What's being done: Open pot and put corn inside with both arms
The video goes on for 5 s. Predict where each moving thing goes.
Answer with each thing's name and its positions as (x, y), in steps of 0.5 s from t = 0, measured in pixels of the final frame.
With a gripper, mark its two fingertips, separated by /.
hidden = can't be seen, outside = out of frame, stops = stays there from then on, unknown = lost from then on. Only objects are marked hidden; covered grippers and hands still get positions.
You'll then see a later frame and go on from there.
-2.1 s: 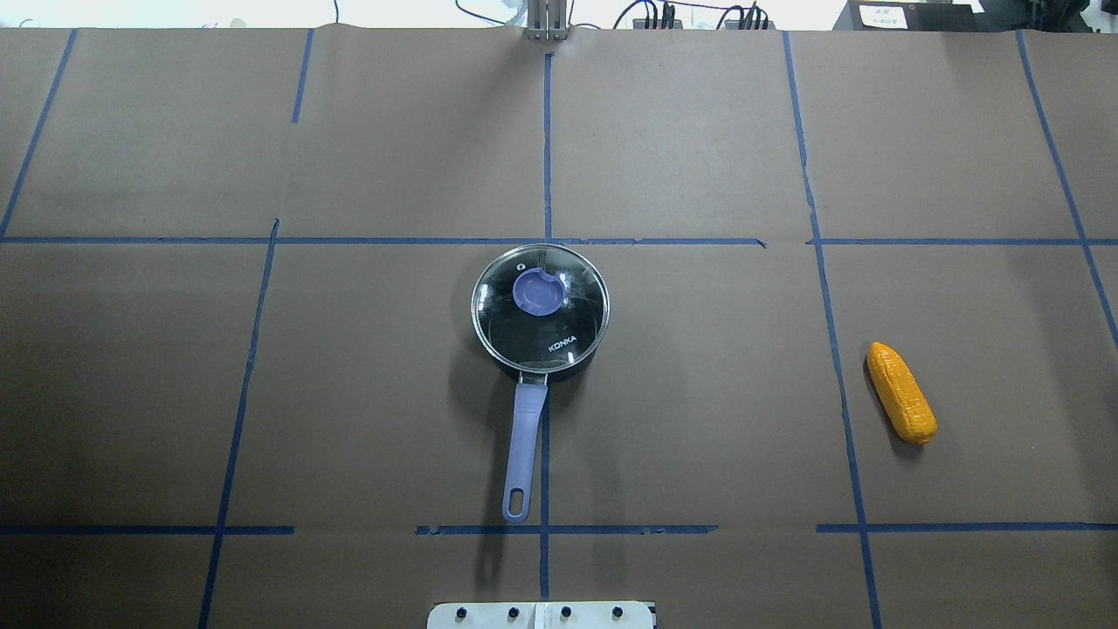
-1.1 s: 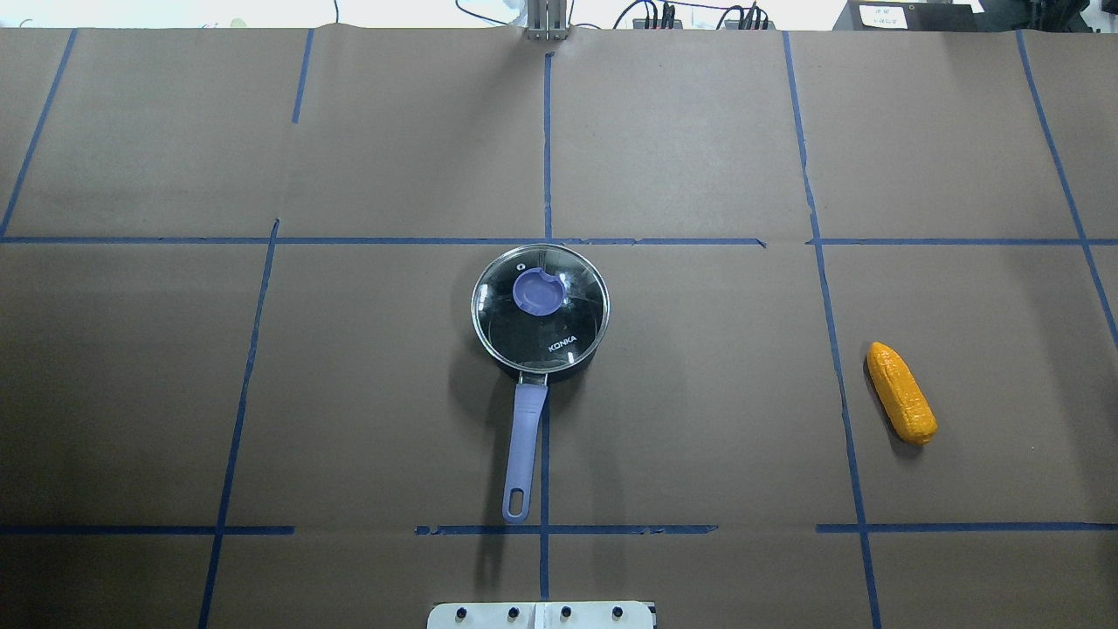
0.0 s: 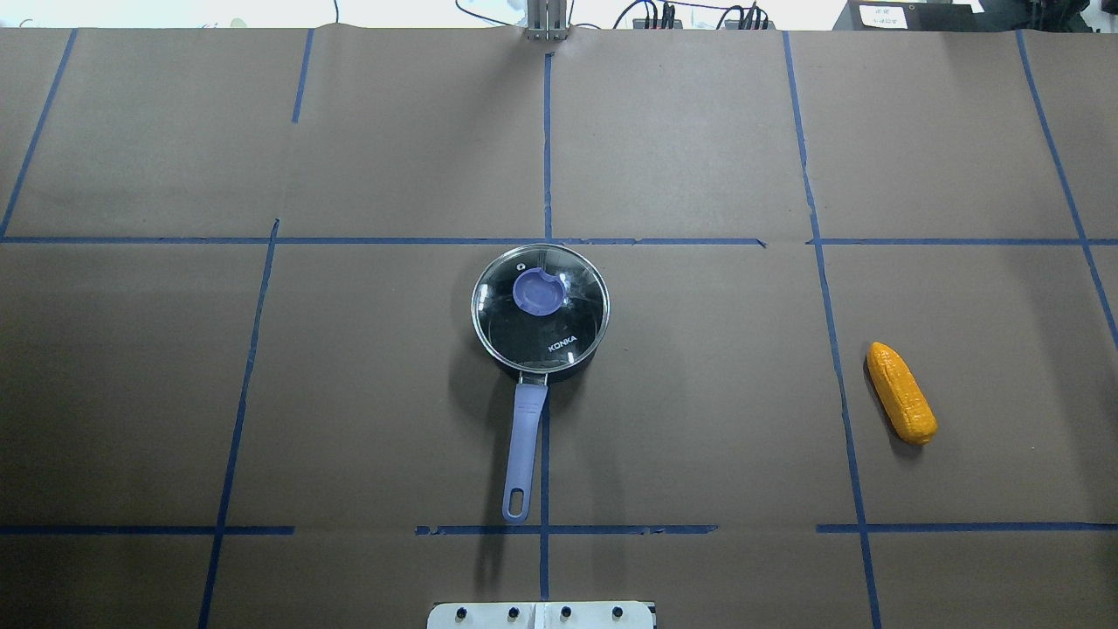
robot's left gripper: outside outside/(58, 235) (211, 284)/(296, 284) (364, 278)/(448, 277) (465, 278)/(541, 276) (492, 276)/(565, 275) (499, 294)/(571, 295) (502, 300)/(573, 301) (509, 300)/(579, 301) (521, 301)/(572, 301) (522, 295)/(572, 295)

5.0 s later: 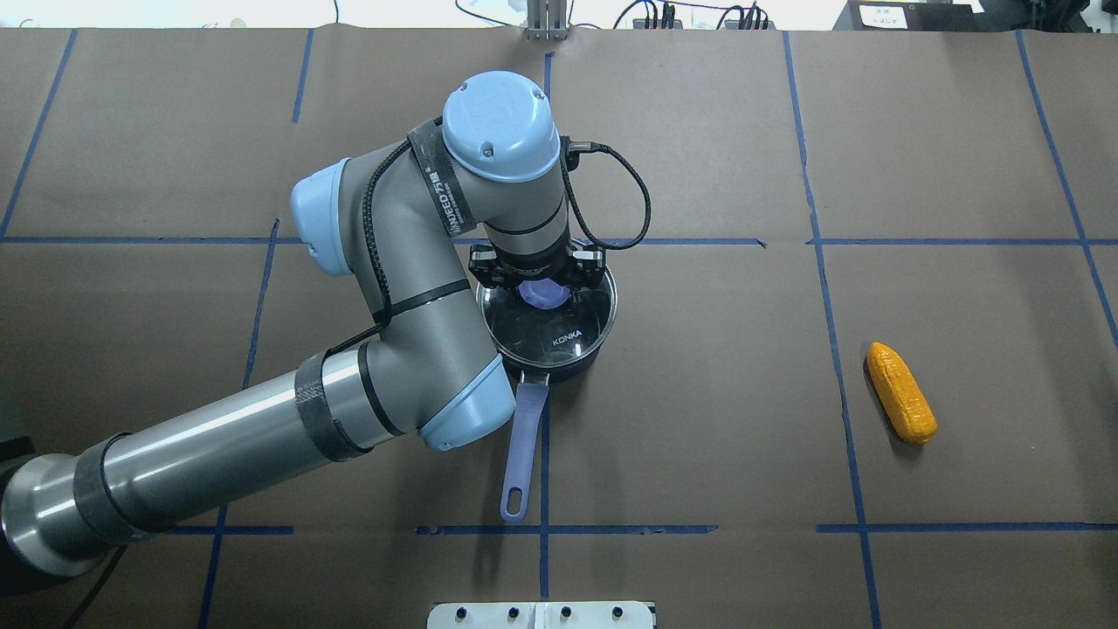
glass lid with purple knob: (547, 304) (516, 294) (426, 278) (368, 285) (346, 302) (341, 320) (351, 337) (358, 344) stops
robot's left gripper: (522, 295)/(572, 296) (496, 287)/(549, 286) (396, 270)/(449, 273) (338, 278)/(390, 282) (317, 298)/(367, 302) (315, 321)/(362, 324) (333, 339)/(378, 340) (333, 342)/(377, 342) (328, 338)/(383, 340) (321, 330)/(386, 331) (306, 319)/(373, 319)
robot's right gripper: outside outside outside outside outside (1116, 195)/outside (1035, 213)/(1101, 226) (1003, 231)/(1067, 244) (992, 239)/(1056, 250) (952, 261)/(1015, 271) (901, 305)/(964, 311)

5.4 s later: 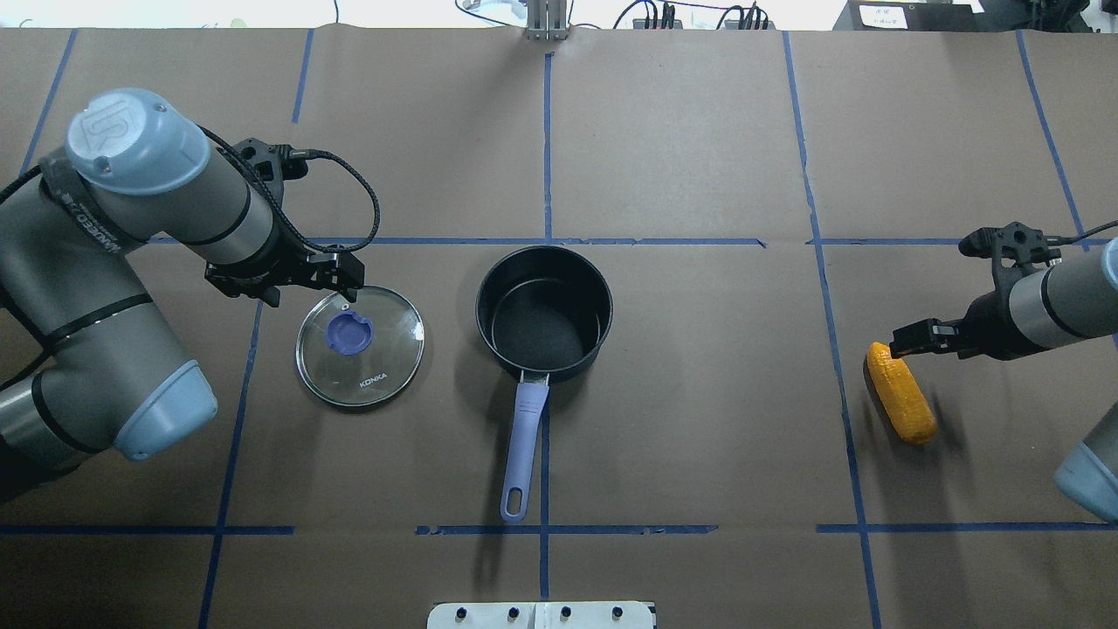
yellow corn cob: (900, 393) (900, 393) (900, 393) (902, 392) (901, 389) (880, 365) (808, 315) (698, 301) (602, 309) (561, 308) (558, 325)
robot's left gripper: (282, 302)/(352, 297) (275, 294)/(346, 288) (270, 286)/(341, 280) (255, 268)/(328, 259) (205, 234)/(281, 224) (83, 176)/(166, 181) outside/(40, 168) outside outside outside outside
robot's right gripper: (899, 346)/(962, 347) (889, 369)/(951, 366) (878, 386)/(938, 381) (883, 390)/(924, 386) (888, 387)/(914, 384) (866, 364)/(894, 362) (795, 306)/(827, 305) (684, 292)/(716, 294) (590, 298)/(621, 302) (548, 292)/(578, 296) (537, 289)/(576, 294)

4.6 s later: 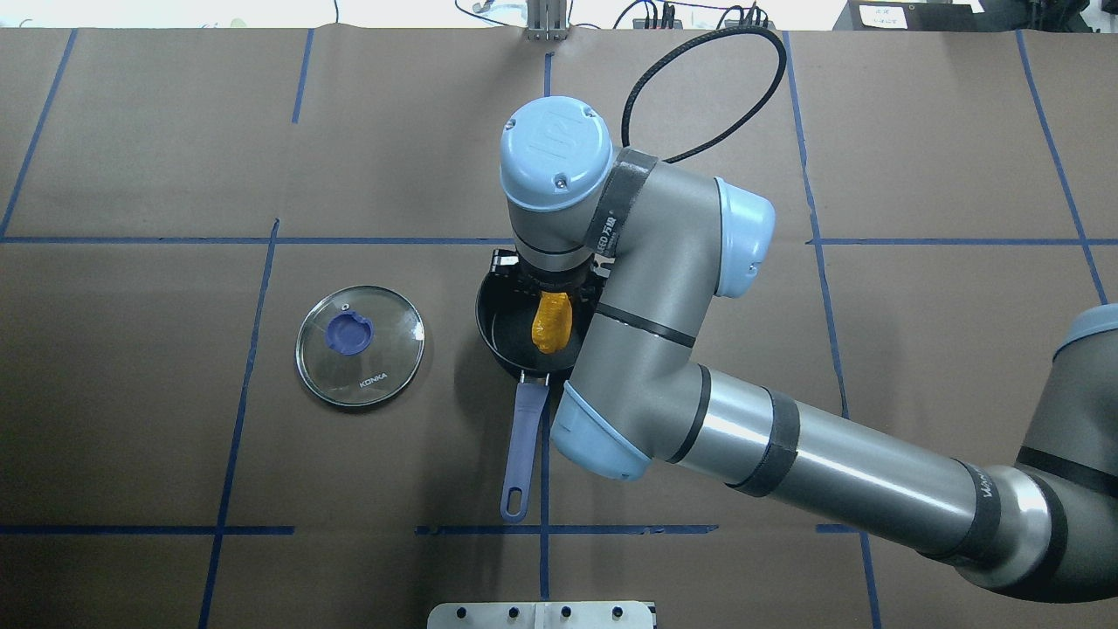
yellow corn cob: (556, 308) (553, 324) (522, 316) stops
robot's right gripper: (547, 292)/(576, 296) (533, 288)/(577, 293) (528, 260)/(601, 271) (656, 212)/(732, 222) (835, 186)/(910, 187) (1007, 184)/(1079, 178) outside outside outside outside outside

